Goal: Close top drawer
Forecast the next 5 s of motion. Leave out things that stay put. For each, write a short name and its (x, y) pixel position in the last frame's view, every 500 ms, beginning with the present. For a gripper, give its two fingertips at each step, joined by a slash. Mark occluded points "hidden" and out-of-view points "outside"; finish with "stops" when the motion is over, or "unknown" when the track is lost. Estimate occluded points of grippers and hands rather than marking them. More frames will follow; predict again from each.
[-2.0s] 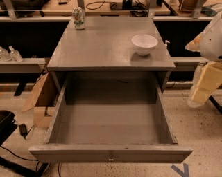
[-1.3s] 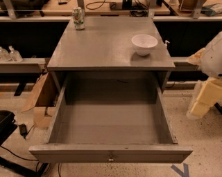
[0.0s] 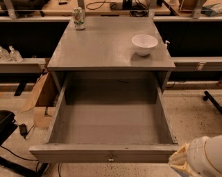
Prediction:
gray top drawer: (111, 118) (111, 118) (111, 118) (112, 117) (111, 113) (112, 107) (112, 101) (111, 97) (111, 94) (111, 91) (111, 89)
white gripper with yellow fingers: (170, 159)/(170, 163) (171, 169)/(171, 174) (169, 170)/(169, 175) (151, 167)/(152, 171) (143, 160)/(143, 164) (140, 152)/(141, 155) (139, 144)/(140, 148) (133, 133)/(134, 136) (127, 121)/(128, 124) (128, 119)/(129, 121) (128, 112)/(129, 114)

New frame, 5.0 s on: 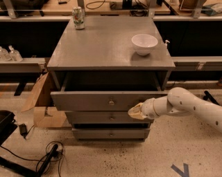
gray top drawer: (111, 89) (111, 88) (111, 87) (111, 87) (111, 86) (111, 83) stops
white gripper with yellow fingers: (128, 112)/(129, 114) (129, 106)/(130, 108) (129, 102)/(130, 105) (129, 103)/(129, 107) (129, 101)/(127, 113) (131, 94)/(128, 119) (131, 94)/(127, 117) (135, 100)/(133, 116) (139, 106)/(139, 115) (147, 101)/(148, 105) (155, 84)/(157, 88)

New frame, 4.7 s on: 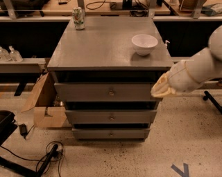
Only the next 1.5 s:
white gripper with yellow fingers: (151, 91)/(153, 95) (157, 81)/(159, 85) (158, 73)/(162, 86) (156, 67)/(164, 94)

